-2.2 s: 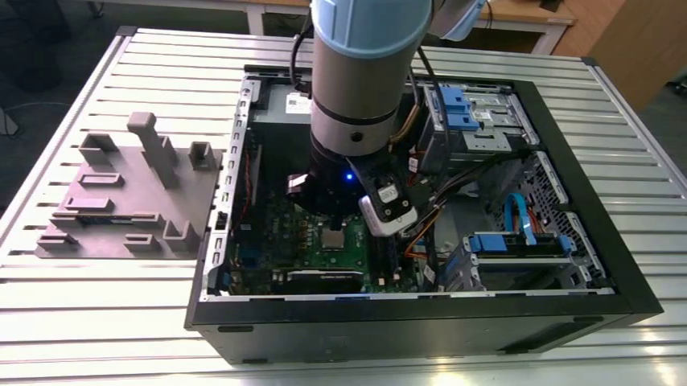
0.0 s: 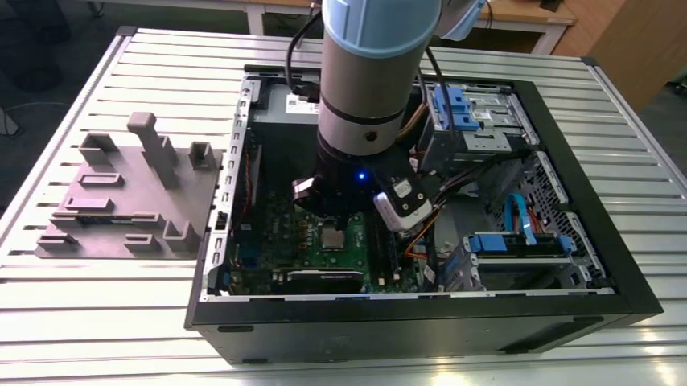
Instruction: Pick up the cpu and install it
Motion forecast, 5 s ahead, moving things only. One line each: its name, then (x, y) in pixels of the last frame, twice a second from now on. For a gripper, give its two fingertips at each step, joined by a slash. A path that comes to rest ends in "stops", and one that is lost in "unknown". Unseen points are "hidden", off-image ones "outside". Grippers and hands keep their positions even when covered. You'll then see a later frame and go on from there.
gripper: (345, 228)/(345, 228) (345, 228)/(345, 228) (345, 228)/(345, 228) (345, 228)/(345, 228) (345, 228)/(345, 228) (345, 228)/(345, 228) (345, 224)/(345, 224) (344, 214)/(344, 214) stops

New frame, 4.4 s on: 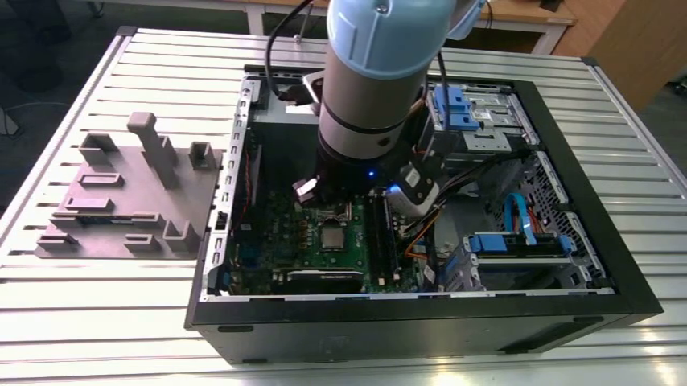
gripper: (342, 211)/(342, 212) (341, 212)/(340, 212) (341, 212)/(340, 212) (341, 212)/(340, 212) (342, 212)/(342, 212) (342, 212)/(341, 212) (345, 211)/(345, 211) (354, 206)/(354, 206) stops

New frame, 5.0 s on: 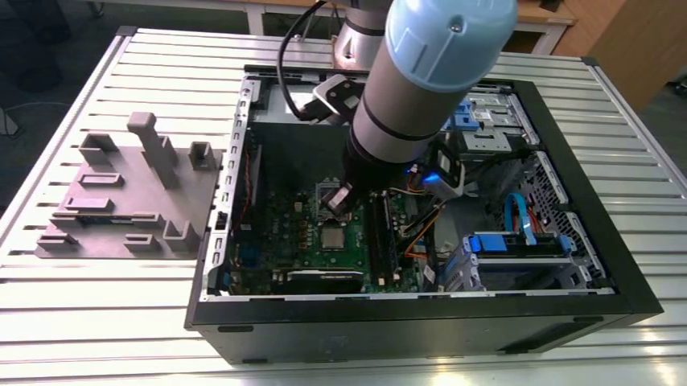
gripper: (355, 208)/(355, 208) (358, 208)/(358, 209) (364, 207)/(364, 208) (366, 202)/(366, 202) (365, 198)/(365, 198) (366, 197)/(366, 197) stops

